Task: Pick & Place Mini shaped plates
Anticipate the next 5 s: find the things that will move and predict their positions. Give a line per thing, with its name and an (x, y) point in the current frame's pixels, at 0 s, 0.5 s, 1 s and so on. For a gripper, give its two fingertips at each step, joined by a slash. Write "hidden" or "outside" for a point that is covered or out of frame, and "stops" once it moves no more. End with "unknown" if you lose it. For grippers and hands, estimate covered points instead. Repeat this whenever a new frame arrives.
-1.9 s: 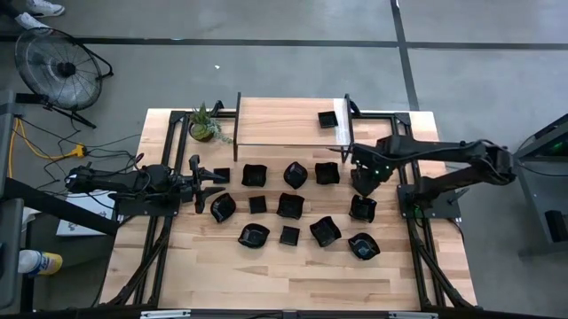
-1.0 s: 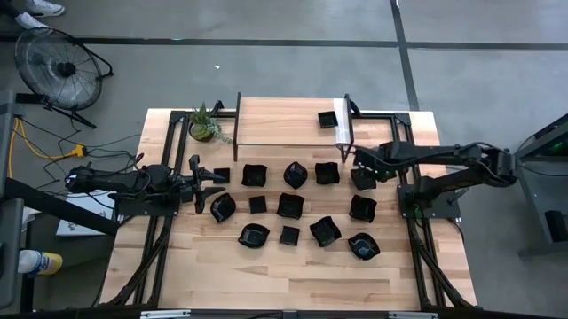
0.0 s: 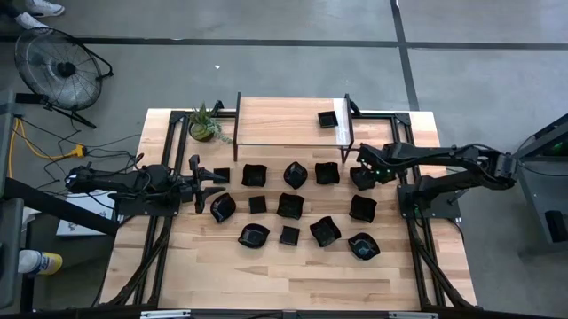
black leaf-shaped mini plate: (362, 178) (362, 178) (362, 179) (359, 178) (350, 173) (341, 167) (333, 159) (325, 136) (309, 117) (295, 102) (292, 106)
robot's right gripper: (368, 184)/(378, 181) (368, 183)/(376, 180) (371, 181)/(373, 180) (370, 181)/(370, 181) (366, 178)/(366, 178) (351, 171)/(351, 171) (338, 160)/(338, 160) (335, 133)/(335, 133) (315, 109)/(315, 109) (304, 99)/(304, 99) (303, 109)/(304, 109)

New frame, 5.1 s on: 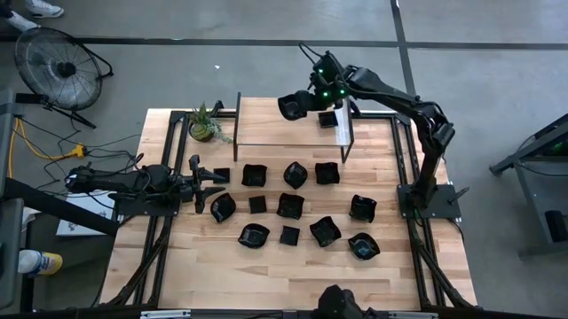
black leaf-shaped mini plate: (292, 107) (291, 111) (292, 113) (294, 114) (296, 115) (296, 116) (295, 118) stops
robot's right gripper: (302, 110)/(303, 110) (303, 113)/(303, 113) (303, 115)/(304, 115) (306, 117)/(307, 117) (307, 116)/(308, 116) (307, 117)/(307, 117) (306, 118)/(306, 118) (306, 124)/(307, 124) (304, 120)/(307, 120) (307, 110)/(312, 108) (338, 118)/(344, 114)

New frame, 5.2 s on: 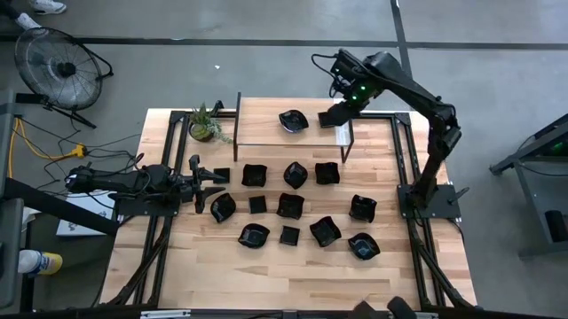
black wavy square mini plate: (362, 208) (362, 208) (362, 208) (362, 208) (362, 208) (362, 208) (362, 208) (359, 208) (355, 208) (351, 204) (351, 206)
robot's right gripper: (346, 116)/(351, 112) (356, 137)/(361, 132) (370, 176)/(374, 171) (372, 198)/(375, 193) (366, 200)/(368, 195) (362, 199)/(364, 193) (363, 205)/(366, 196) (364, 205)/(365, 201) (364, 203)/(364, 203) (357, 194)/(357, 194) (358, 197)/(358, 197)

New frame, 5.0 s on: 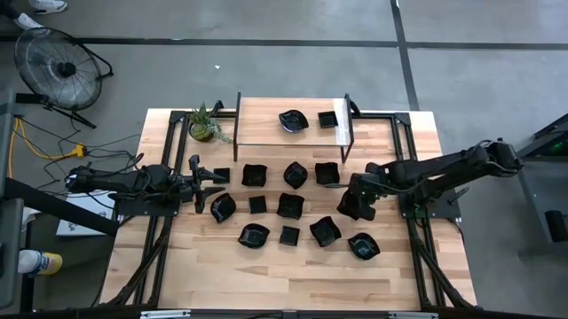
black wavy square mini plate: (351, 206) (343, 202) (327, 186) (299, 158) (281, 146) (279, 140) (277, 133) (268, 122) (263, 121) stops
robot's left gripper: (225, 180)/(225, 189) (224, 181)/(225, 189) (223, 173)/(225, 182) (216, 165)/(220, 174) (216, 158)/(220, 167) (237, 154)/(242, 163) (257, 140)/(263, 148) (251, 130)/(259, 137) (247, 124)/(255, 130) (249, 122)/(257, 128) (253, 125)/(253, 125)
robot's right gripper: (358, 197)/(358, 197) (356, 200)/(356, 200) (336, 172)/(336, 172) (312, 152)/(312, 152) (287, 146)/(287, 146) (287, 139)/(287, 139) (290, 130)/(290, 130) (281, 120)/(281, 120) (277, 120)/(277, 120) stops

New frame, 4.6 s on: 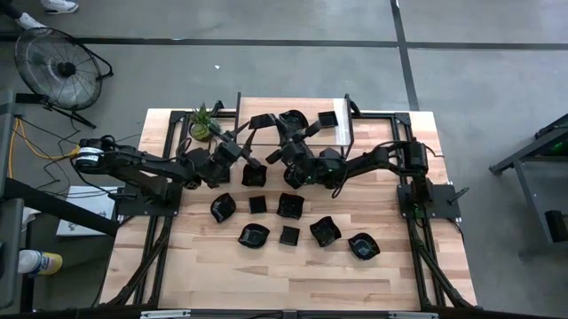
robot's left gripper: (250, 122)/(256, 127) (253, 125)/(253, 125) (254, 125)/(254, 125) (244, 116)/(244, 116) (244, 107)/(244, 107) (248, 104)/(248, 104) (248, 95)/(248, 95) (249, 100)/(249, 100) (252, 106)/(252, 106) stops
robot's right gripper: (276, 120)/(276, 120) (275, 121)/(275, 121) (274, 125)/(279, 121) (286, 126)/(298, 119) (300, 129)/(311, 123) stops

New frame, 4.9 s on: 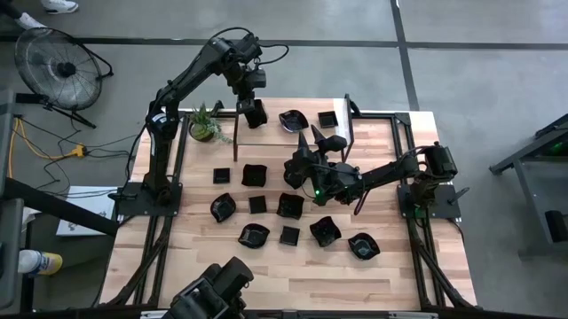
robot's left gripper: (252, 104)/(252, 105) (252, 104)/(252, 105) (253, 99)/(253, 105) (244, 90)/(244, 96) (238, 108)/(236, 114) (234, 147)/(232, 154) (238, 164)/(236, 171) (245, 176)/(242, 182) (249, 182)/(246, 188) stops
robot's right gripper: (301, 132)/(312, 126) (301, 132)/(311, 126) (301, 132)/(311, 126) (303, 131)/(313, 125) (306, 130)/(316, 124) (311, 127)/(321, 120) (327, 149)/(334, 138) (334, 160)/(341, 150) stops

